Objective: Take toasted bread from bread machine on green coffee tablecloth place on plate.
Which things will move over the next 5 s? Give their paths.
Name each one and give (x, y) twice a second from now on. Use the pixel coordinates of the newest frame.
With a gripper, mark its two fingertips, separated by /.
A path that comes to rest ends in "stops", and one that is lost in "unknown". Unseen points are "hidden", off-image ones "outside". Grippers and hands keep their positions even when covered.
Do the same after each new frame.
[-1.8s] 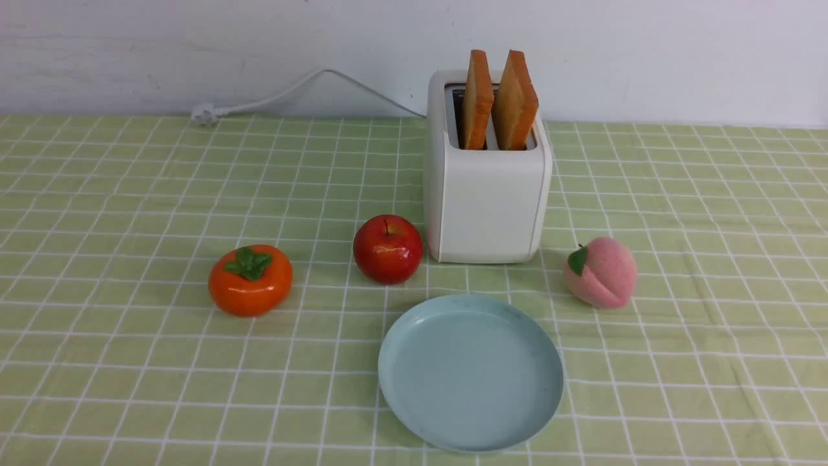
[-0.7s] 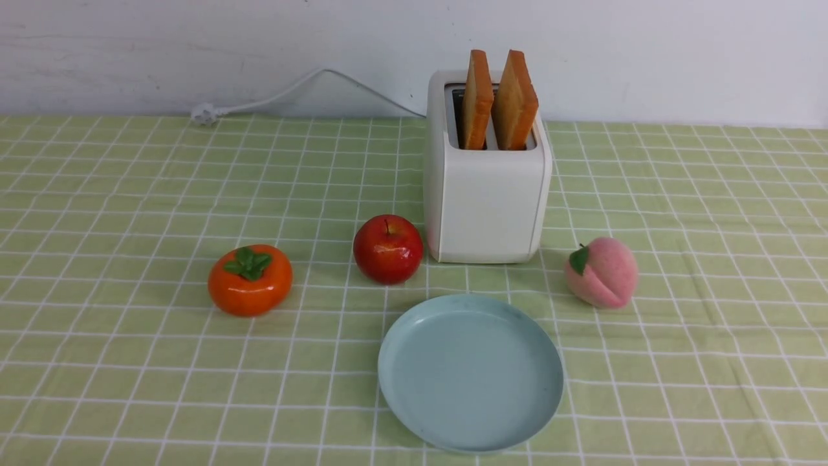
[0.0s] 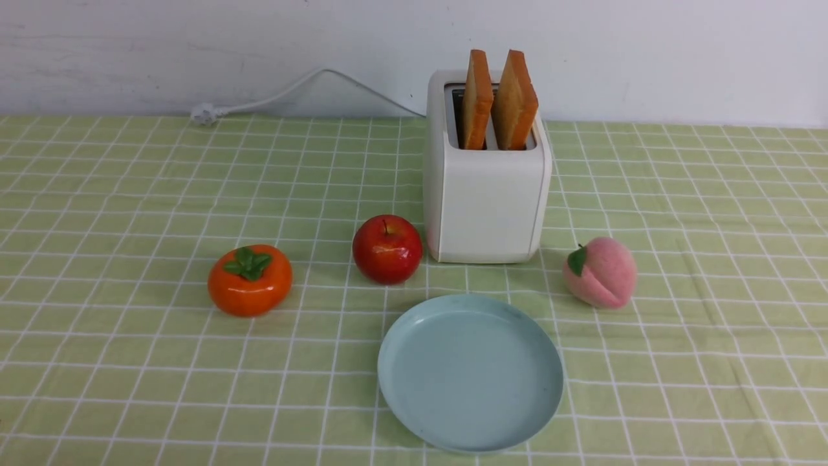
toasted bread slice: (477, 107) (477, 107) (477, 107) (477, 107) (477, 107) (478, 107) (479, 101) (495, 123) (518, 221) (494, 341) (492, 353)
robot's left gripper: outside (4, 378)/(4, 378) (190, 256)/(190, 256) (428, 128)/(428, 128) (477, 125)/(512, 129) (463, 99)/(509, 103) (484, 101)/(500, 101) outside (505, 202)/(519, 205) (497, 291)/(510, 292) (482, 316)/(494, 314)

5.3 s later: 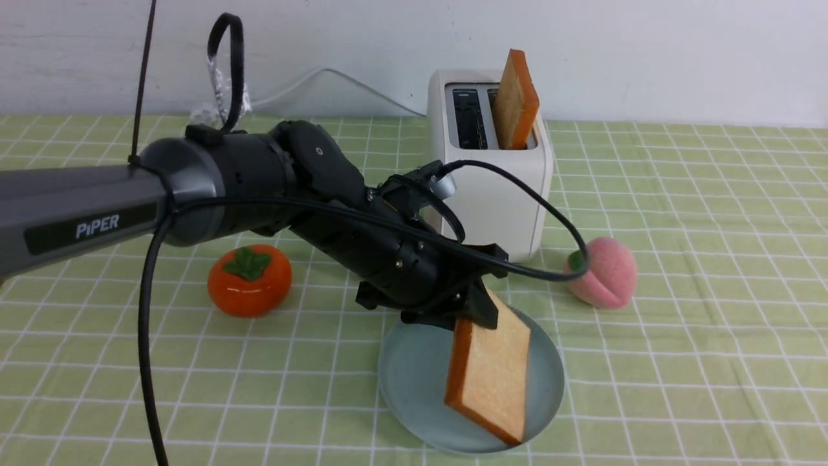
toasted bread slice: (489, 364) (479, 369) (468, 374) (462, 377) stops
toasted bread slice: (515, 107) (515, 107) (515, 107) (515, 107) (515, 107) (515, 107) (514, 107) (518, 81) (531, 16) (533, 226) (489, 309)
robot's left gripper: (475, 322)/(496, 318) (353, 288)/(415, 293) (248, 177)/(248, 177) (117, 379)/(117, 379) (108, 361)/(108, 361) (108, 360)/(108, 360) (108, 359)/(108, 359) (105, 355)/(106, 355) (105, 355)/(106, 355) (120, 388)/(122, 388) (124, 403)/(125, 404)
robot's right gripper: outside outside (792, 352)/(794, 352) (581, 152)/(590, 151) (519, 80)/(565, 84) (530, 85)/(544, 86) (507, 81)/(549, 83) (514, 107)/(531, 108) outside (570, 196)/(579, 198) (508, 269)/(516, 272)

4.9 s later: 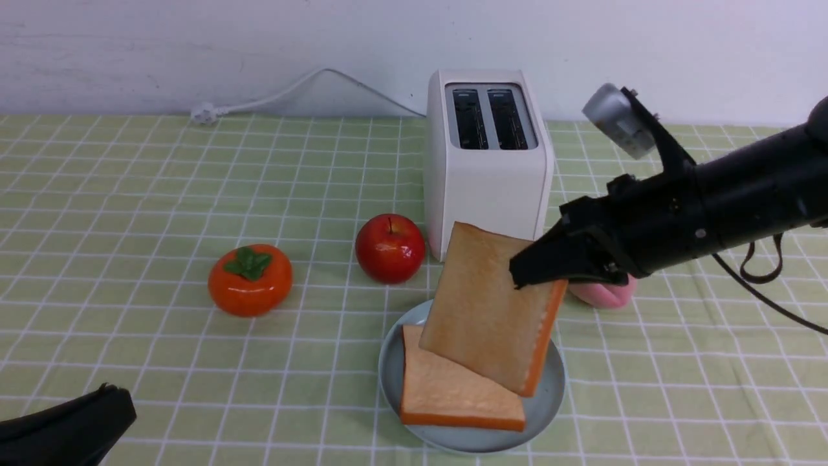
toasted bread slice: (494, 308) (466, 313) (466, 333) (486, 349) (490, 355) stops
robot's left gripper: (124, 401)/(125, 402) (123, 401)/(125, 401) (120, 390)/(121, 391) (119, 388)/(121, 389) (92, 384)/(92, 384) (96, 393)/(96, 393) (96, 393)/(96, 393) (96, 393)/(97, 394) (98, 398)/(100, 399) (97, 397)/(101, 399) outside
robot's right gripper: (514, 269)/(523, 272) (487, 278)/(495, 283) (487, 300)/(498, 306) (561, 278)/(596, 284) (803, 325)/(811, 324) outside outside outside stops

